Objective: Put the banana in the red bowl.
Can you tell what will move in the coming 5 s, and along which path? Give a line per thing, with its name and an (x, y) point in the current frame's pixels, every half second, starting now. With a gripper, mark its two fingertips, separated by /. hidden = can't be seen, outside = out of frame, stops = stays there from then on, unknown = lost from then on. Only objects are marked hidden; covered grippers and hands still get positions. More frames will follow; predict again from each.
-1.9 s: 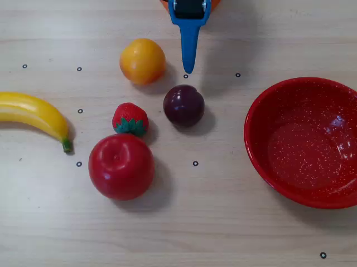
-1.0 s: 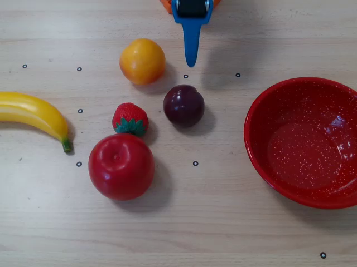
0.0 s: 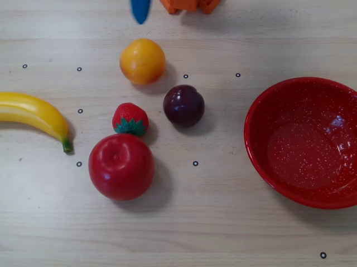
blue gripper: (142, 22)/(141, 23) (88, 38)/(85, 41) (35, 53)/(29, 58) (19, 58)/(11, 79) (10, 63)/(0, 97) (13, 70)/(0, 110) (15, 77)/(0, 124) (16, 85)/(0, 135) (17, 91)/(0, 141) (17, 91)/(0, 140) (17, 91)/(3, 130)

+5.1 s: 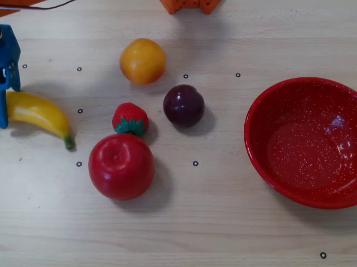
yellow banana: (17, 110) (18, 100) (25, 95) (22, 66) (32, 55) (127, 65) (242, 79) (312, 91) (315, 99) (317, 107) (312, 107)
blue gripper: (17, 91)/(3, 127) (17, 91)/(8, 120) (23, 85)/(17, 114) (22, 57)/(14, 88) (33, 45)/(24, 77) (120, 54)/(128, 85) (225, 68)/(255, 95) (286, 79)/(324, 101) (283, 87)/(306, 100) (281, 96)/(288, 98) (237, 75)/(241, 77)

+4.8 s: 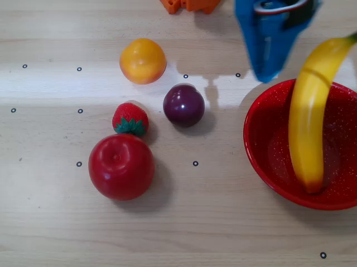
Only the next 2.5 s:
blue gripper: (262, 81)/(267, 82) (200, 67)/(201, 68) (184, 72)/(184, 74) stops

